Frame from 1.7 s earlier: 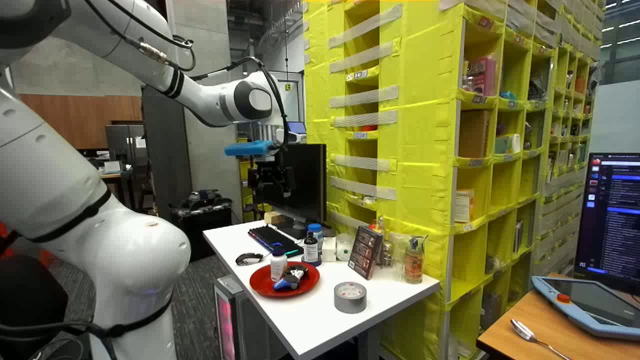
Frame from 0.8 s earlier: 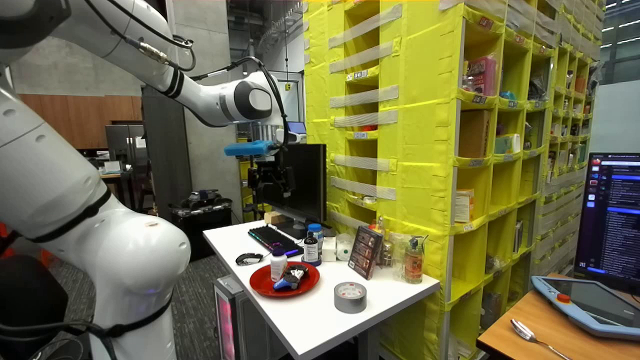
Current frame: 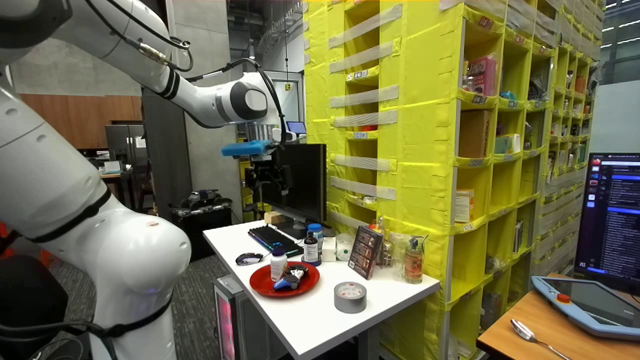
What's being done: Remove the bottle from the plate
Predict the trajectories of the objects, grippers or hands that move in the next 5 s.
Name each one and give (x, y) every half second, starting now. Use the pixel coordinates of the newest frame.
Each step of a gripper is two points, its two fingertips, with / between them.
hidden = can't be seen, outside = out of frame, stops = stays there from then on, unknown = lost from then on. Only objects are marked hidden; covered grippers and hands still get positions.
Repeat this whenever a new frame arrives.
gripper: (283, 205)/(259, 204) (280, 202)/(257, 203) (289, 197)/(265, 203) (288, 210)/(265, 216) (292, 225)/(268, 231) (295, 222)/(272, 228) (283, 229)/(261, 235) (284, 240)/(263, 246) (294, 244)/(273, 251) stops

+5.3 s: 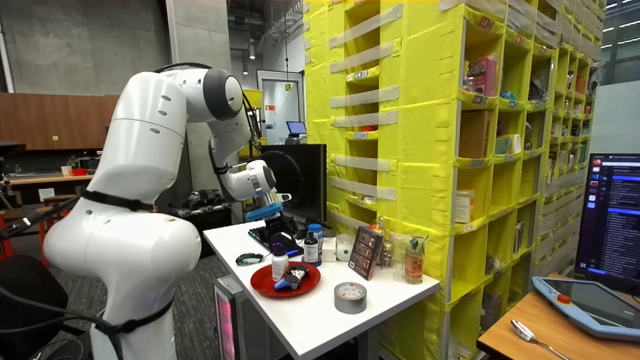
white pill bottle: (279, 266) (279, 266) (277, 266) (272, 267) (272, 267) (272, 267) (273, 268) (273, 270) (278, 264) (299, 237) (318, 234)
gripper: (295, 245)/(275, 251) (295, 246)/(275, 252) (285, 253)/(265, 257) (282, 257)/(273, 259) (286, 255)/(276, 257) (286, 250)/(268, 254) (282, 265)/(263, 268) (282, 267)/(267, 269) (286, 259)/(273, 262) (308, 232)/(294, 237) (327, 232)/(312, 234)

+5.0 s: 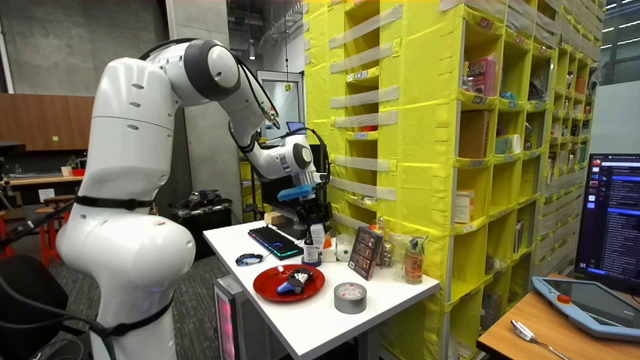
white pill bottle: (318, 234) (329, 251) (326, 261) (314, 266) (301, 257) (312, 238) (324, 227) (338, 235) (342, 248) (333, 258) (329, 260)
gripper: (327, 232)/(312, 234) (337, 251)/(324, 249) (340, 266)/(328, 260) (317, 264)/(305, 260) (305, 259)/(293, 255) (317, 232)/(305, 230) (328, 224)/(316, 223) (344, 232)/(332, 231) (348, 247)/(335, 245) (339, 257)/(326, 255) (336, 259)/(320, 257)

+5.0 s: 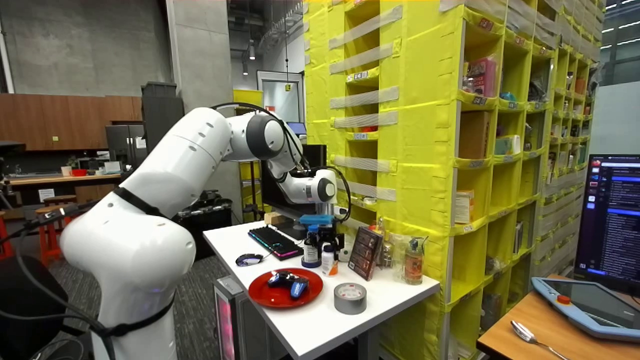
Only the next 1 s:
gripper: (336, 259)/(320, 257) (334, 241)/(316, 240) (318, 202)/(301, 204)

